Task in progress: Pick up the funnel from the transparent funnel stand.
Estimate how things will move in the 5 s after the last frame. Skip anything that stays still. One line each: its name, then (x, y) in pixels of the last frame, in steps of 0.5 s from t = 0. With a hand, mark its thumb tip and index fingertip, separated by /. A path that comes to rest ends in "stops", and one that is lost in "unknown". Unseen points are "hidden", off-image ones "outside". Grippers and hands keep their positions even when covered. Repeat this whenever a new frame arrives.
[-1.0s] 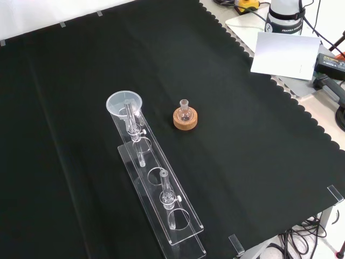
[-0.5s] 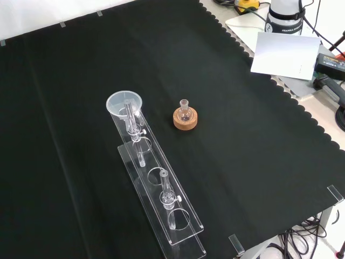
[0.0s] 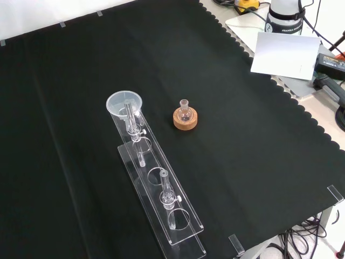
five-fingered robot hand: outside outside (145, 17)/(102, 5) (141, 40)/(93, 30) (140, 71)/(86, 67) (146, 90)/(91, 91) (150, 100)/(97, 105) (149, 105)/(96, 109) (147, 108)/(95, 112) (148, 111)/(97, 116) (145, 109)/(96, 113)

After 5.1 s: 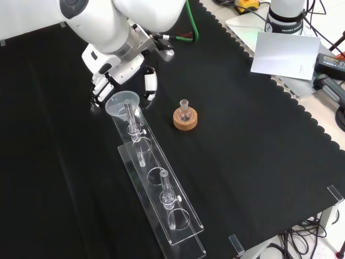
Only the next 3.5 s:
translucent plastic funnel: (123, 106) (123, 106) (124, 106) (124, 106) (125, 106) (126, 104) (129, 90) (131, 70)
five-fingered robot hand: (145, 108)/(95, 113) (145, 107)/(95, 110) (145, 107)/(94, 109) (147, 109)/(97, 113) (148, 111)/(99, 117) (149, 112)/(102, 118) (148, 101)/(104, 99) (148, 84)/(104, 73)

